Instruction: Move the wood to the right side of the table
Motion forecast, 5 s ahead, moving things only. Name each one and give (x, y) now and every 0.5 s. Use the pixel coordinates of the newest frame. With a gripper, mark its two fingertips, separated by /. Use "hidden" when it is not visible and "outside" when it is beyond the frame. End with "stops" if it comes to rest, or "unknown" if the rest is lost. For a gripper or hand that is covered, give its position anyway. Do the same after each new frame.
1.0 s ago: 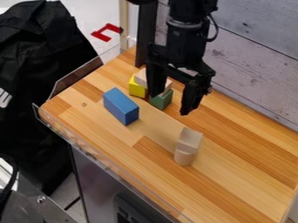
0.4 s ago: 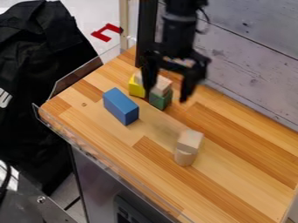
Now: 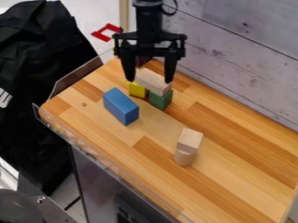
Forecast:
rectangular natural wood block: (153, 82) (153, 82) (153, 82) (153, 82) (153, 82) (153, 82) (153, 82) (157, 75) (159, 60) (161, 74) (168, 112)
black robot gripper: (131, 81)/(168, 83) (127, 95)/(161, 82) (138, 83)/(161, 64) (141, 80)/(161, 61) (144, 84)/(162, 65) (145, 87)/(162, 69) (145, 88)/(159, 75) (149, 81)/(162, 69) (148, 64)/(168, 55) (149, 72)/(175, 73) (157, 104)/(183, 116)

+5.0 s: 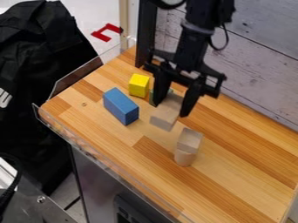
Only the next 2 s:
rectangular natural wood block: (168, 112) (176, 123) (187, 124) (186, 128) (182, 130)
black robot gripper: (157, 104)/(183, 116) (165, 117)/(191, 129) (177, 118)/(202, 129) (175, 122)/(200, 133) (171, 125)/(196, 135)

